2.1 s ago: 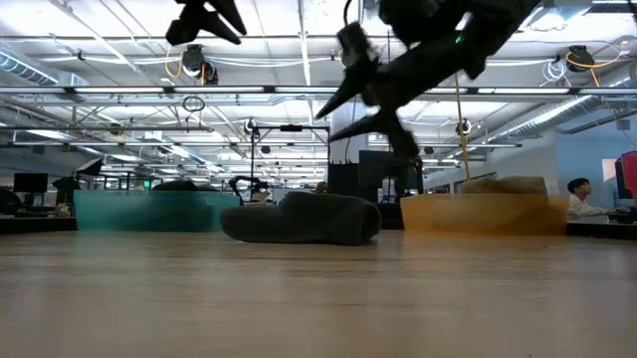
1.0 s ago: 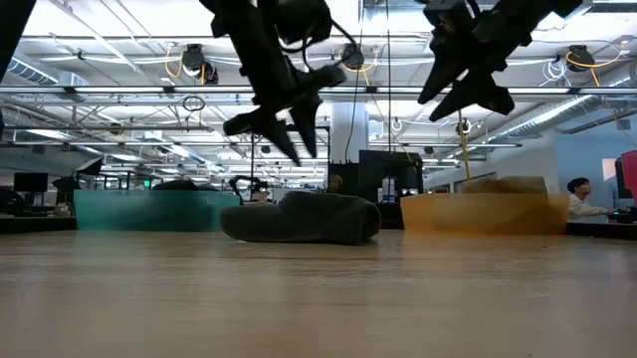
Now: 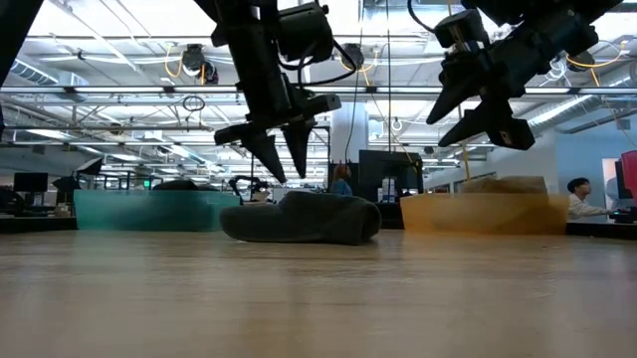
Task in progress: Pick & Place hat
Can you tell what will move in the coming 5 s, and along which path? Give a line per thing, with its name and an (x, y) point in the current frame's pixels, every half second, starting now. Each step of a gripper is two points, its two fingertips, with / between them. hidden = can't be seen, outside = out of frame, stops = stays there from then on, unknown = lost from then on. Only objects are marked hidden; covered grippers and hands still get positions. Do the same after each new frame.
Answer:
dark gray knit hat: (303, 220) (303, 220) (306, 223) (307, 224) (297, 196) (280, 150) (263, 105) (230, 93) (239, 69) (249, 46) (252, 13)
robot's left gripper: (285, 181)/(304, 177) (288, 194)/(307, 188) (276, 218)/(299, 214) (283, 215)/(291, 214) (288, 202)/(291, 201) (282, 138)/(283, 138) (247, 90)/(248, 89) (199, 92)/(200, 92) (185, 103)/(186, 103) (225, 46)/(226, 45) outside
robot's right gripper: (429, 125)/(439, 142) (427, 109)/(437, 126) (429, 110)/(439, 127) (430, 111)/(439, 128) (431, 110)/(440, 128) (430, 109)/(439, 127) (430, 110)/(440, 127) (427, 113)/(437, 129) (428, 113)/(437, 129) (430, 115)/(440, 132) (417, 99)/(425, 116)

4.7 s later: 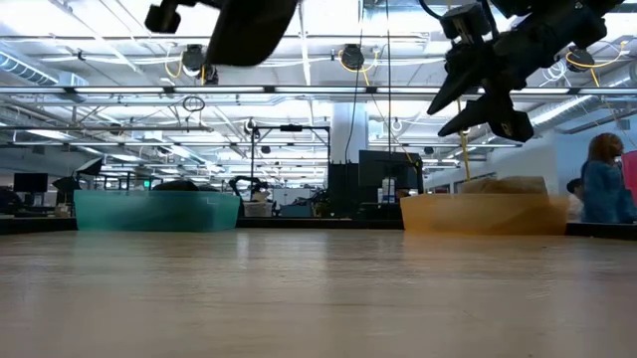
dark gray knit hat: (253, 18) (252, 10) (267, 179) (231, 219) (231, 219) (231, 219) (228, 219) (222, 213) (221, 176) (216, 122) (189, 123)
robot's left gripper: (231, 12)/(231, 11) outside (226, 6)/outside (225, 15)/outside (236, 53)/(248, 30) (226, 155)/(239, 150) (220, 200)/(232, 201) (218, 202)/(225, 204) (215, 201)/(215, 201) (210, 113)/(211, 113) (187, 107)/(187, 107)
robot's right gripper: (430, 114)/(439, 130) (415, 101)/(424, 118) (415, 101)/(424, 118) (414, 101)/(423, 117) (405, 88)/(413, 105) (406, 89)/(414, 106) (406, 89)/(414, 107) (407, 91)/(415, 108) (407, 90)/(415, 107) (412, 81)/(419, 100) (407, 86)/(415, 104)

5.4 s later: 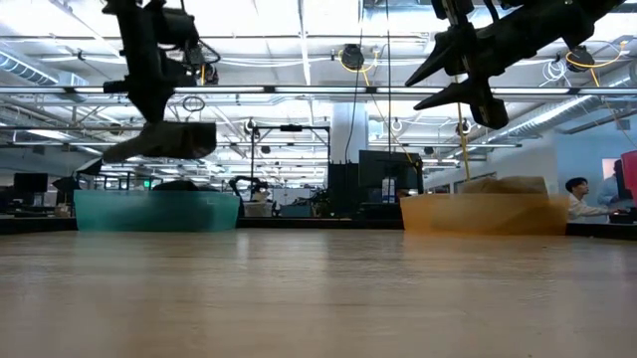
dark gray knit hat: (165, 141) (165, 164) (170, 164) (174, 171) (176, 175) (175, 178) (171, 185) stops
robot's left gripper: (160, 128)/(160, 128) (160, 150)/(160, 150) (164, 149)/(164, 149) (163, 148)/(165, 148) (156, 150)/(168, 150) (169, 156)/(177, 156) (148, 177)/(157, 177) (165, 157)/(174, 158) (171, 187)/(179, 188) (175, 197)/(184, 199) (180, 149)/(189, 147)
robot's right gripper: (407, 86)/(415, 104) (407, 86)/(415, 104) (407, 86)/(415, 104) (406, 88)/(415, 105) (406, 88)/(415, 105) (406, 89)/(414, 106) (406, 89)/(415, 106) (406, 89)/(415, 106) (405, 90)/(414, 107) (405, 95)/(414, 111) (403, 99)/(413, 115)

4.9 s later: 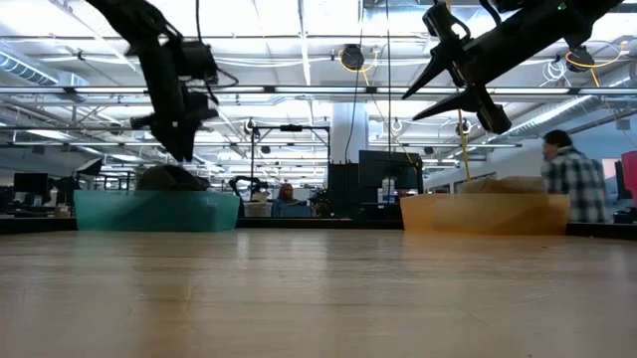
robot's left gripper: (184, 159)/(193, 159) (135, 133)/(141, 130) (158, 165)/(166, 164) (163, 189)/(171, 190) (164, 164)/(171, 163) (159, 160)/(167, 160) (165, 191)/(172, 192) (164, 186)/(171, 187) (178, 140)/(187, 138) (186, 155)/(195, 154) (195, 175)/(204, 172)

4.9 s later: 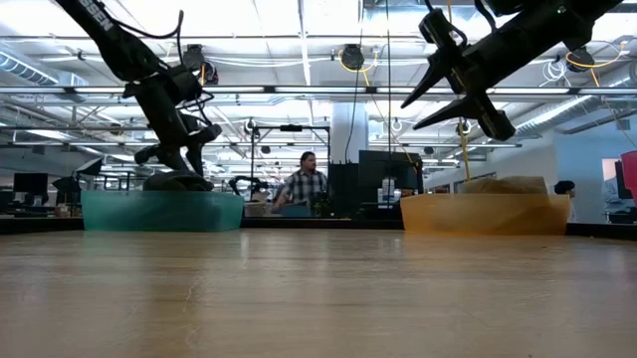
robot's left gripper: (195, 175)/(205, 172) (180, 181)/(190, 180) (186, 150)/(195, 146) (172, 103)/(181, 96) (180, 26)/(182, 11) (194, 16)/(196, 0) (221, 18)/(224, 1) outside (238, 19)/(240, 4) (237, 30)/(237, 29) (199, 56)/(199, 55)
robot's right gripper: (403, 109)/(413, 125) (402, 113)/(413, 128) (401, 111)/(411, 126) (379, 52)/(384, 70) (400, 4)/(401, 23) (428, 5)/(429, 24) (438, 10)/(439, 30) outside/(445, 15) (460, 6)/(457, 18) (479, 36)/(479, 36) (471, 60)/(471, 60)

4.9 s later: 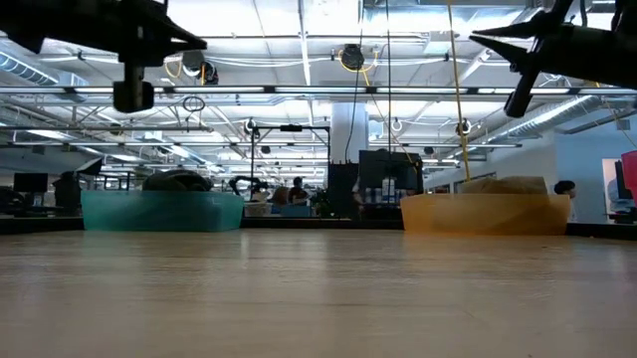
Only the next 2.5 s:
robot's left gripper: (208, 48)/(208, 48) (180, 78)/(179, 77) (163, 90)/(163, 90) (160, 89)/(160, 89) (144, 87)/(144, 86) (148, 91)/(148, 90)
robot's right gripper: (473, 53)/(472, 53) (468, 78)/(468, 78) (467, 100)/(467, 100) (467, 108)/(467, 108) stops

